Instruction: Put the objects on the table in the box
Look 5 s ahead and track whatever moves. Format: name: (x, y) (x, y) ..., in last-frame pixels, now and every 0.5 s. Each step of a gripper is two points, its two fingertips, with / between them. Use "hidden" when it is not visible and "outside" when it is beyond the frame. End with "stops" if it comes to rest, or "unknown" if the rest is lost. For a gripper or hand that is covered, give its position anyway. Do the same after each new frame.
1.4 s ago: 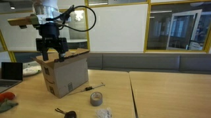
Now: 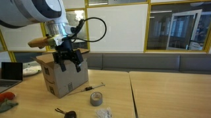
clear plastic bag: (104, 114) (104, 114) (104, 114) (104, 114) (104, 114) (105, 114) (105, 115) (104, 113) (103, 109) (89, 87) (76, 66)
gripper: (79, 71)/(65, 71) (91, 85)/(77, 83) (99, 98)/(85, 95) (105, 106)/(90, 104) (111, 114)/(95, 112) outside/(98, 117) outside outside (106, 105)/(105, 105) (97, 73)/(96, 73) (80, 52)/(79, 52)

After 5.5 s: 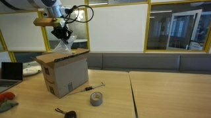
clear plastic bag: (64, 46) (59, 44) (63, 50) (65, 55) hidden hidden hidden hidden hidden hidden hidden
gripper: (67, 44)/(66, 44) (61, 41)/(60, 41) (63, 48)/(62, 48) (69, 56)/(66, 55) (74, 56)/(66, 55) (77, 50)/(68, 49) (83, 43)/(73, 42) (91, 55)/(81, 53) (94, 69)/(84, 66) (97, 82)/(88, 77) (99, 94)/(91, 87)

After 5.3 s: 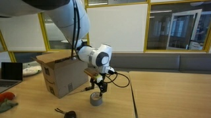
grey duct tape roll: (96, 99) (96, 99) (96, 99) (96, 99) (96, 100) (96, 93) (97, 81) (91, 60) (79, 52) (67, 46) (60, 47)
gripper: (101, 96)/(93, 90) (103, 101)/(95, 94) (103, 106)/(95, 99) (102, 108)/(96, 102) (100, 107)/(98, 105) (100, 105)/(98, 104) (101, 86)/(100, 86) (96, 65)/(95, 64) (86, 48)/(84, 47) (71, 44)/(70, 44) (66, 50)/(64, 50)

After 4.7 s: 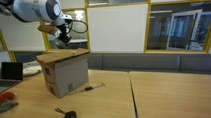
grey duct tape roll: (61, 43) (60, 50) hidden hidden hidden hidden hidden hidden hidden hidden hidden
gripper: (68, 46)/(66, 46) (66, 54)/(65, 54) (70, 58)/(65, 56) (73, 55)/(65, 52) (80, 50)/(72, 48) (84, 63)/(74, 61) (79, 81)/(67, 80) (77, 98)/(64, 97) (76, 106)/(63, 105) (72, 114)/(59, 112) (74, 117)/(61, 115)

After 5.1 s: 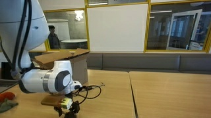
black and orange tape measure: (70, 115) (70, 115) (70, 115) (70, 115) (71, 116) (73, 114) (75, 102) (78, 78) (73, 58) (65, 48) (61, 45)
gripper: (74, 117)/(61, 116) outside/(62, 117) outside outside/(64, 117) outside/(65, 117) outside/(66, 117) (83, 103)/(73, 100) (85, 78)/(77, 76) (79, 58)/(71, 57) (70, 46)/(62, 45) (65, 45)/(57, 44)

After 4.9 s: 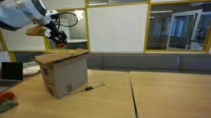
black and orange tape measure: (61, 44) (60, 50) hidden hidden hidden hidden hidden hidden hidden hidden hidden
gripper: (66, 43)/(58, 43) (65, 49)/(57, 49) (68, 57)/(60, 56) (72, 60)/(63, 59) (75, 55)/(66, 54) (78, 48)/(70, 46) (85, 53)/(77, 49) (87, 63)/(80, 59) (87, 73)/(81, 68) (84, 77)/(79, 72) (85, 83)/(81, 78)

